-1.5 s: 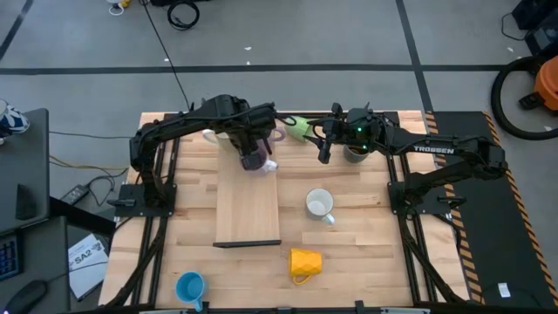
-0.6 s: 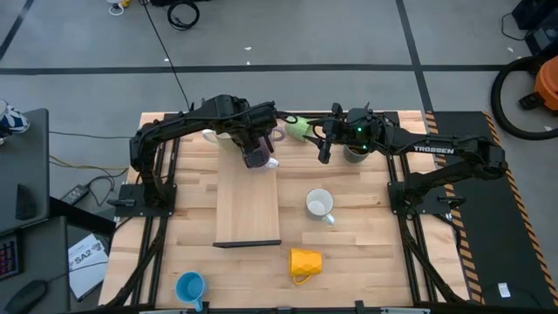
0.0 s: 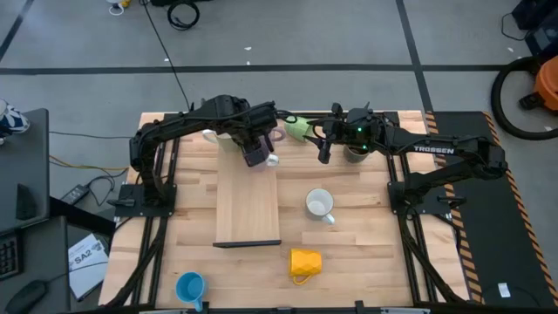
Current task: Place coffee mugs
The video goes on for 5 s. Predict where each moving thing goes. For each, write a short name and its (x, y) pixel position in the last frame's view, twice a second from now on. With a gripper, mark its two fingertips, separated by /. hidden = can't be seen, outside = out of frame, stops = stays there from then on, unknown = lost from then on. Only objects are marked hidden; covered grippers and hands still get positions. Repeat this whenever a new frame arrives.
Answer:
robot's left gripper: (251, 139)/(254, 145) (253, 138)/(256, 145) (254, 135)/(258, 142) (240, 139)/(243, 147) (222, 164)/(225, 172) (218, 170)/(220, 177) stops
robot's right gripper: (303, 136)/(307, 123) (303, 136)/(307, 123) (303, 136)/(307, 123) (303, 135)/(307, 123) (304, 132)/(309, 121) (314, 119)/(320, 114) (309, 124)/(317, 122) (303, 131)/(310, 129) (297, 133)/(304, 131) (292, 136)/(298, 133) (293, 133)/(298, 131)

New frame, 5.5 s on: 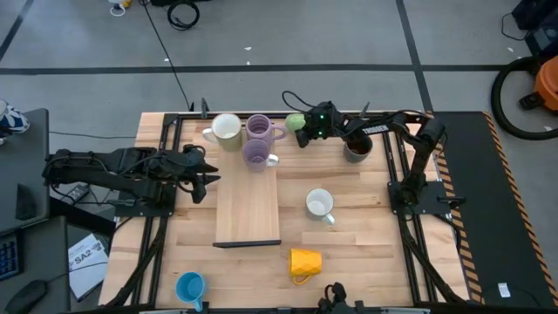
green mug with white handle: (297, 124) (307, 122) (320, 137) (337, 161) (351, 181) hidden hidden hidden hidden hidden (365, 194)
robot's right gripper: (296, 131)/(297, 131) (306, 130)/(307, 129) (324, 152)/(324, 151) (343, 179)/(343, 177) (364, 196)/(364, 194) (368, 206)/(367, 204) (369, 206)/(368, 204) (371, 207)/(369, 203) (372, 212)/(370, 203) (367, 213)/(367, 204) (355, 206)/(359, 198)

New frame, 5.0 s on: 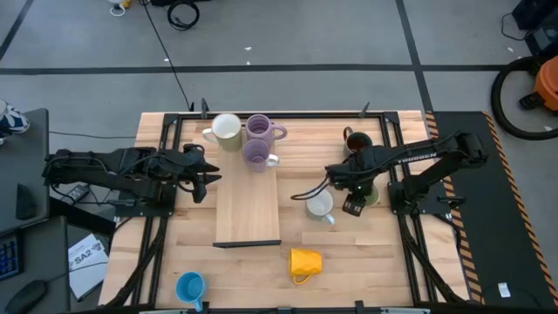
green mug with white handle: (365, 194) (365, 194) (364, 192) (362, 188) (360, 183) (345, 174) (316, 171) (298, 171) (286, 175) (276, 179) (273, 182)
robot's left gripper: (220, 169)/(222, 176) (220, 169)/(222, 176) (220, 169)/(222, 176) (220, 169)/(222, 176) (220, 169)/(222, 176) (220, 169)/(222, 176) (220, 169)/(222, 176) (221, 169)/(223, 176) (227, 166)/(229, 173) (246, 171)/(247, 180) (248, 175)/(249, 184)
robot's right gripper: (355, 206)/(359, 198) (350, 203)/(355, 196) (351, 203)/(355, 197) (353, 199)/(353, 198) (361, 193)/(362, 192) (351, 183)/(351, 181) (327, 178)/(327, 177) (298, 184)/(297, 183) (290, 189)/(289, 187) (283, 189)/(282, 188) (279, 192)/(278, 191)

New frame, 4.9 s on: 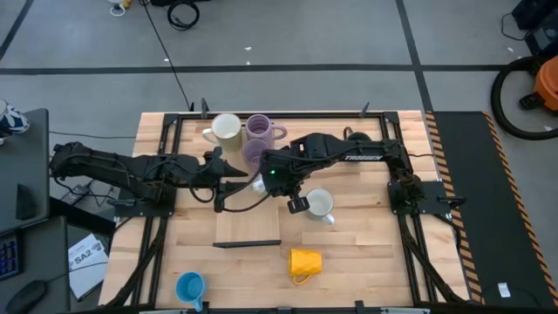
green mug with white handle: (273, 181) (271, 182) (271, 182) (271, 182) (271, 182) (271, 182) (271, 182) (271, 181) (265, 180) (248, 179) (239, 177)
robot's left gripper: (248, 175)/(249, 184) (248, 175)/(249, 184) (248, 175)/(249, 184) (251, 184)/(251, 193) (257, 182)/(258, 190) (256, 182)/(257, 186) (256, 182)/(257, 186) (256, 185)/(256, 189) (247, 186)/(248, 191) (229, 184)/(229, 189) (220, 189)/(221, 193)
robot's right gripper: (280, 193)/(280, 191) (278, 195)/(277, 193) (278, 196)/(277, 194) (277, 196)/(276, 193) (276, 196)/(276, 193) (276, 195)/(276, 193) (276, 196)/(274, 191) (279, 191)/(276, 183) (293, 176)/(290, 168) (297, 158)/(295, 149) (297, 156)/(295, 147)

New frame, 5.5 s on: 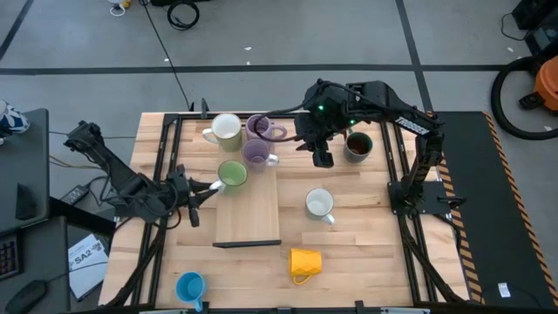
green mug with white handle: (231, 176) (229, 175) (228, 173) (227, 171) (228, 170) (228, 169) (228, 168) (228, 168) (228, 168) (228, 167) (227, 163)
robot's left gripper: (217, 185)/(218, 189) (216, 183)/(218, 186) (216, 182)/(217, 187) (215, 178)/(219, 186) (214, 170)/(219, 178) (216, 170)/(219, 180) (230, 174)/(233, 185) (238, 171)/(240, 182) (240, 171)/(242, 181) (233, 174)/(235, 182) (234, 170)/(234, 173)

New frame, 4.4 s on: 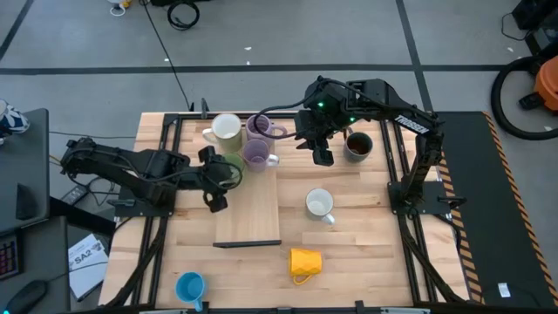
robot's left gripper: (233, 173)/(235, 183) (234, 172)/(234, 175) (233, 165)/(234, 168) (233, 163)/(234, 168) (233, 160)/(235, 171) (230, 153)/(233, 164) (202, 160)/(205, 171) (197, 169)/(201, 178) stops
robot's right gripper: (297, 150)/(296, 141) (297, 150)/(296, 141) (297, 150)/(296, 141) (297, 150)/(296, 141) (303, 152)/(301, 143) (315, 144)/(314, 135) (329, 137)/(328, 129) (347, 152)/(347, 145) (359, 159)/(360, 152) stops

